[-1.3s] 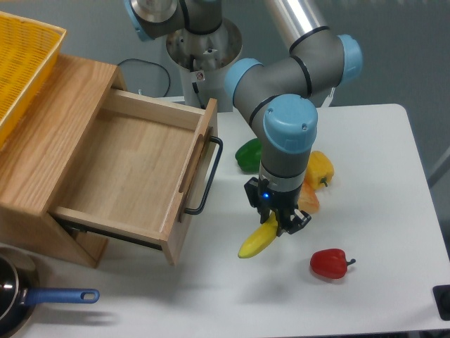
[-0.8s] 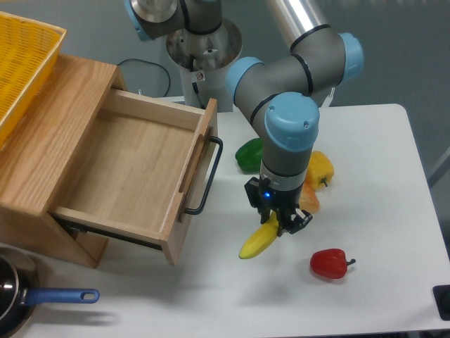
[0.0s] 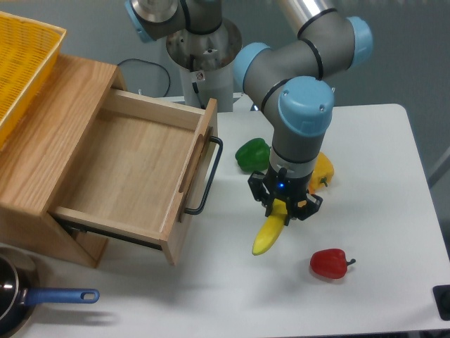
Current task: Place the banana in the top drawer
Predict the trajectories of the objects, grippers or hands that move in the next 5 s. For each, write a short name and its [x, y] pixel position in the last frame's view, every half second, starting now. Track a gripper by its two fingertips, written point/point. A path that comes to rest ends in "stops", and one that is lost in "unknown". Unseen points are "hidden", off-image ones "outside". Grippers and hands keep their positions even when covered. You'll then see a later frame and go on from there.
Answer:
yellow banana: [273, 216] [264, 206] [260, 181] [243, 154] [215, 141] [192, 142] [173, 145] [160, 149] [151, 156] [149, 157] [146, 159]
gripper: [285, 223]/[269, 217] [277, 217]/[259, 212] [275, 189]/[256, 184] [260, 163]/[241, 157] [229, 148]/[209, 141] [199, 152]/[180, 145] [185, 157]/[167, 150] [173, 160]/[155, 152] [163, 165]/[146, 157] [163, 166]/[146, 158] [159, 168]/[142, 159]

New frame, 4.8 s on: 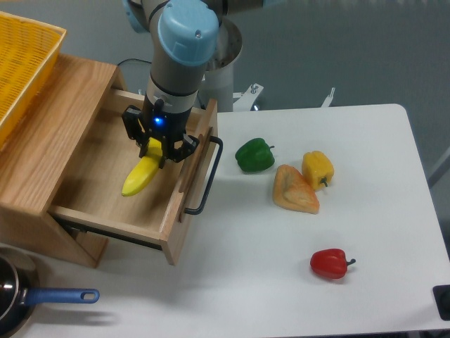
yellow banana: [148, 158] [143, 161] [140, 161] [144, 165] [149, 169] [153, 173] [154, 176] [155, 174] [152, 171] [156, 172] [156, 171]
gripper: [159, 168]/[142, 159] [156, 169]/[139, 160] [152, 169]/[135, 160] [148, 170]/[131, 161] [147, 170]/[129, 161] [150, 170]/[130, 159] [152, 170]/[129, 158] [157, 168]/[133, 156] [166, 163]/[141, 150] [181, 156]/[156, 144] [230, 154]/[207, 140]

